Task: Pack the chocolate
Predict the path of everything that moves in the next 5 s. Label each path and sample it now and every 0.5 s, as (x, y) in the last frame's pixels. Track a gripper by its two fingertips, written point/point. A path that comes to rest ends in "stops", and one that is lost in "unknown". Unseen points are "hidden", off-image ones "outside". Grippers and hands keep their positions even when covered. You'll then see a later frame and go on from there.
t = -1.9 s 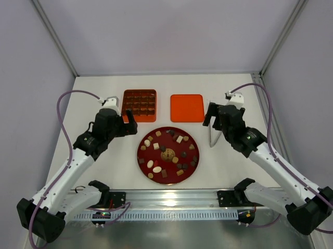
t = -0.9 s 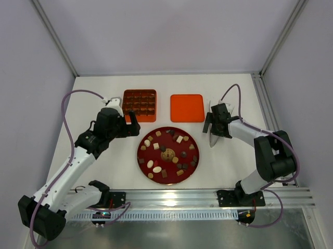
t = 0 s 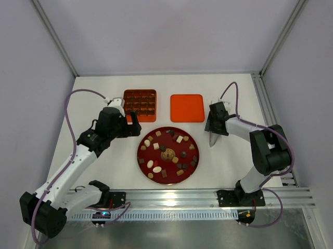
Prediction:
metal tongs: (215, 123) (219, 116) (209, 124) (193, 138) (179, 155) (175, 157) (174, 158) (175, 155) (177, 154) stops
robot's right gripper: (210, 130)/(221, 132) (214, 124)/(223, 126) (217, 121)/(225, 123) (193, 141)/(201, 140) (179, 158)/(186, 156) (174, 161)/(181, 158) (174, 162)/(180, 160) (174, 156)/(179, 153) (176, 156)/(181, 154) (178, 160)/(183, 158) (177, 161)/(184, 157)

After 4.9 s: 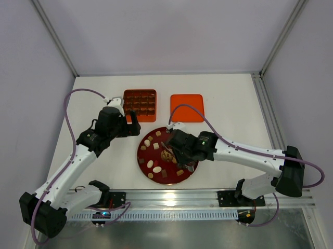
metal tongs: (178, 156) (177, 156) (175, 156) (175, 154) (166, 124) (144, 103) (139, 101) (137, 102) (137, 103) (142, 102) (165, 115)
dark chocolate piece: (163, 148) (163, 148) (163, 147) (163, 145) (153, 112) (134, 91) (129, 90) (127, 91) (128, 93) stops
robot's left gripper: (122, 128)/(140, 127) (122, 128)/(140, 127) (122, 128)/(140, 127) (122, 128)/(140, 127) (120, 120)/(138, 119) (108, 113)/(128, 110) (107, 116)/(127, 113) (107, 117)/(127, 114) (107, 118)/(127, 115) (107, 118)/(127, 115) (112, 118)/(131, 115)
robot's right gripper: (178, 160)/(183, 158) (177, 161)/(184, 157) (176, 160)/(182, 157) (176, 159)/(181, 156) (171, 134)/(176, 132) (145, 106)/(149, 104) (139, 108)/(143, 106) (137, 107)/(142, 106) (137, 108)/(143, 105) (138, 107)/(144, 104) (163, 117)/(170, 114)

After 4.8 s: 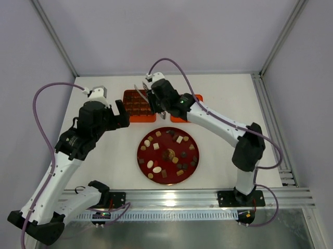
metal tongs: (151, 100) (184, 135) (184, 141) (184, 143) (184, 144) (182, 140) (168, 122) (151, 105) (146, 100) stops
dark chocolate piece: (172, 133) (172, 133) (172, 133) (172, 133) (172, 132) (171, 128) (157, 110) (142, 94) (138, 89) (137, 90) (137, 94)
robot's right gripper: (150, 106)/(157, 103) (183, 141)/(190, 138) (186, 149)/(192, 146) (183, 148)/(189, 145) (183, 148)/(189, 145) (184, 146)/(188, 145) (170, 126)/(174, 125) (146, 103)/(149, 102) stops

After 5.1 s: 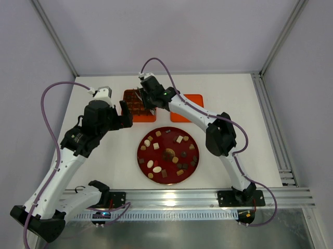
metal tongs: (146, 101) (165, 109) (181, 127) (187, 148) (187, 150) (187, 149) (187, 148) (185, 147) (184, 148) stops
robot's right gripper: (144, 105)/(149, 103) (153, 106)/(159, 105) (183, 137)/(189, 135) (185, 153)/(191, 151) (186, 154)/(191, 152) (186, 152)/(193, 150) (186, 152)/(192, 149) (185, 151)/(191, 149) (182, 152)/(189, 149) stops

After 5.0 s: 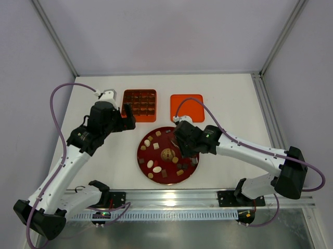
metal tongs: (184, 150) (184, 151) (182, 145) (168, 116) (155, 103) (152, 102) (152, 102) (153, 102) (162, 106) (179, 126) (184, 153)
brown chocolate piece: (174, 137) (174, 138) (171, 132) (158, 103) (146, 91) (144, 91) (144, 92) stops
robot's right gripper: (182, 153)/(189, 151) (183, 154)/(189, 152) (182, 149)/(186, 147) (169, 122)/(173, 120) (153, 103)/(157, 101) (151, 105)/(155, 103) (151, 106)/(155, 104) (151, 105)/(156, 103) (151, 104)/(157, 102) (177, 128)/(183, 126) (186, 160)/(192, 158)

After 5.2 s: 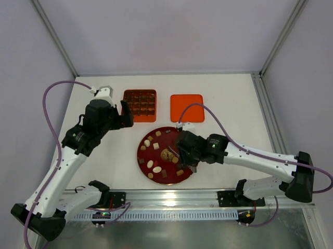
metal tongs: (183, 158) (170, 155) (168, 155) (168, 155) (169, 152) (168, 136) (163, 114) (157, 101) stops
white square chocolate: (156, 146) (156, 146) (156, 146) (156, 144) (157, 140) (156, 123) (152, 99) (148, 88) (149, 91) (150, 93) (151, 94)
robot's right gripper: (181, 160)/(187, 158) (169, 159)/(176, 156) (165, 159)/(172, 157) (168, 159)/(173, 157) (169, 155)/(174, 153) (169, 146)/(174, 144) (164, 117)/(168, 116) (157, 102)/(161, 100) (157, 105)/(161, 104) stops

